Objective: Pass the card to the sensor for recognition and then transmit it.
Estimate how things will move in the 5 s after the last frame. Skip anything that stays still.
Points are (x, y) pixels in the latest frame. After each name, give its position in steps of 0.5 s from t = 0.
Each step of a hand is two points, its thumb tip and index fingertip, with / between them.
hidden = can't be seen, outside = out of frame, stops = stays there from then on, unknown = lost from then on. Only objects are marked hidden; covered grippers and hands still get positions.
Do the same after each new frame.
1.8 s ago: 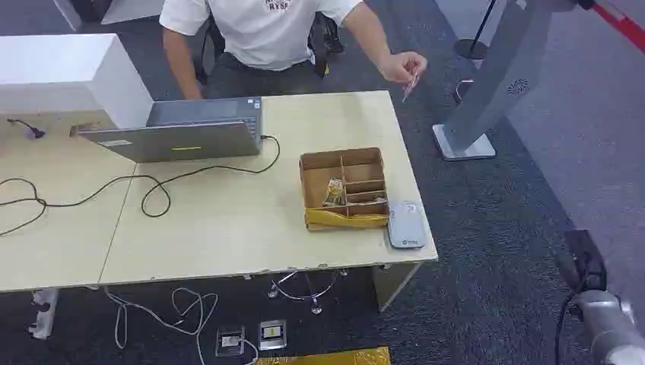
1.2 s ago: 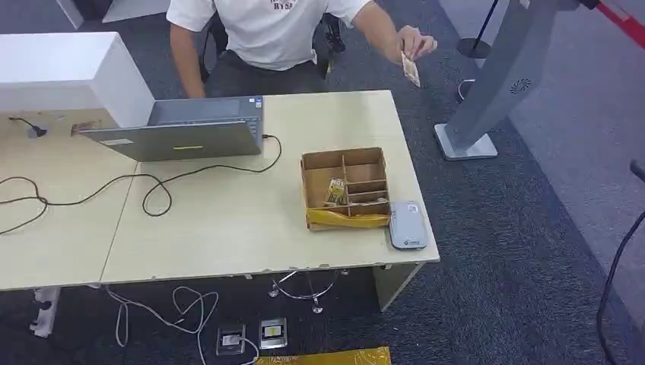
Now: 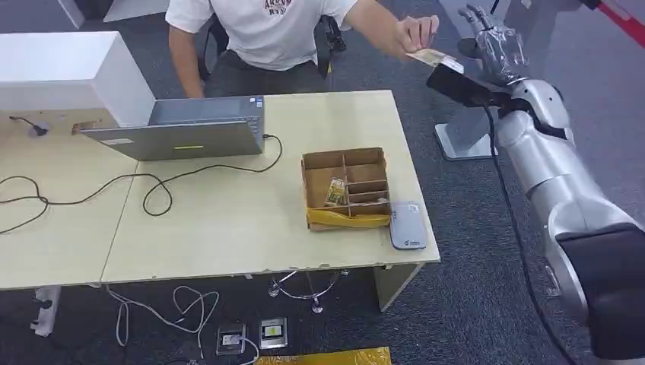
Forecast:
small printed card: (427, 57) (424, 57) (421, 57) (431, 75) (444, 99) (459, 149) (437, 187) (426, 195) (423, 201) (420, 207) (418, 207)
robot hand: (461, 44)/(462, 11) (442, 52)/(443, 27) (423, 59)/(425, 43) (429, 76)/(432, 63) (440, 95)/(444, 84) (455, 149)/(458, 138) (435, 187)/(436, 174) (422, 193)/(426, 181) (419, 199)/(423, 189) (416, 204)/(420, 195) (414, 205)/(417, 195)
human hand: (412, 50)/(419, 46) (407, 59)/(414, 54) (401, 67)/(408, 61) (379, 100)/(386, 96) (353, 139)/(360, 137) (355, 137)/(362, 135) (356, 135)/(362, 134) (356, 134)/(362, 133) (354, 140)/(360, 140) (352, 144)/(359, 145) (351, 145)/(358, 146)

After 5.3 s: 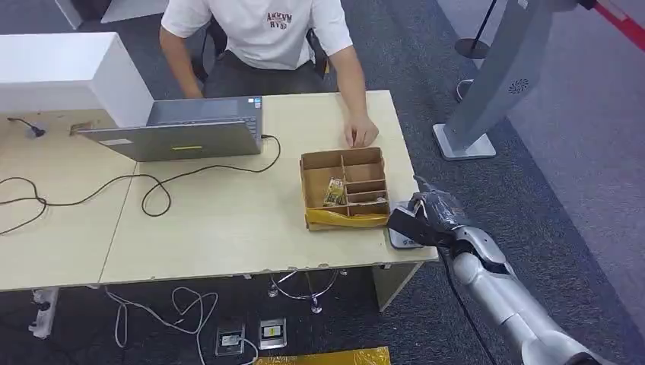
small printed card: (416, 208) (430, 151) (447, 50) (396, 62) (350, 81) (330, 125) stops
robot hand: (412, 206)/(415, 196) (427, 148)/(430, 137) (443, 46)/(447, 33) (391, 59)/(395, 46) (345, 63)/(350, 46) (334, 56)/(340, 15) (345, 122)/(351, 56) (363, 191)/(366, 132) (372, 206)/(377, 152) (375, 206)/(383, 159) (369, 209)/(374, 162)
human hand: (351, 145)/(358, 146) (351, 144)/(358, 145) (337, 100)/(341, 113) (344, 87)/(351, 95) (347, 84)/(355, 88) (337, 119)/(343, 121) (358, 132)/(365, 133) (363, 140)/(370, 135) stops

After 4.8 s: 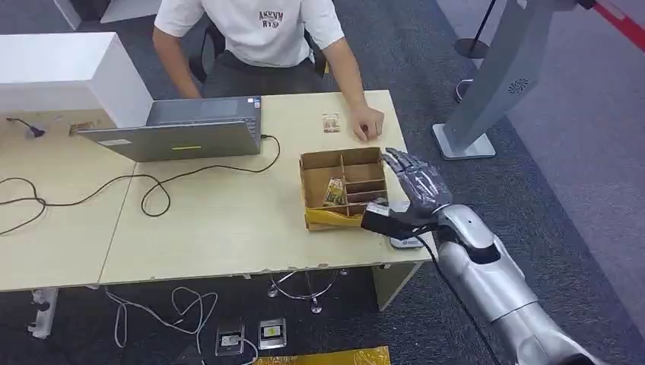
robot hand: (373, 204)/(382, 155) (363, 216)/(361, 171) (361, 214)/(358, 166) (362, 215)/(360, 170) (363, 216)/(361, 172) (362, 214)/(359, 170) (360, 211)/(358, 168) (361, 210)/(362, 172) (361, 208)/(363, 176) (361, 206)/(363, 179) (361, 204)/(363, 181)

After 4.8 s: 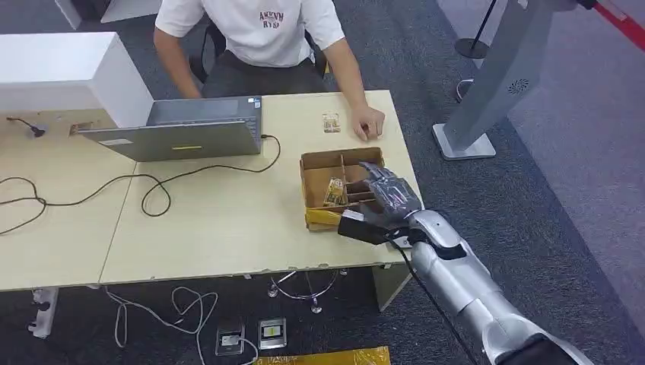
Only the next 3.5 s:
small snack packet: (371, 202) hidden hidden (386, 131) (381, 111) (361, 92) (339, 110) (319, 144)
robot hand: (361, 205)/(364, 181) (361, 202)/(362, 181) (362, 200)/(360, 181) (368, 153)/(362, 144) (367, 102)/(360, 99) (355, 88)/(347, 86) (367, 72)/(366, 54) (397, 47)/(409, 2)
human hand: (365, 139)/(372, 136) (365, 139)/(372, 136) (365, 139)/(372, 136) (363, 137)/(370, 134) (352, 117)/(360, 115) (340, 97)/(350, 94) (333, 108)/(341, 112) (324, 136)/(329, 150)

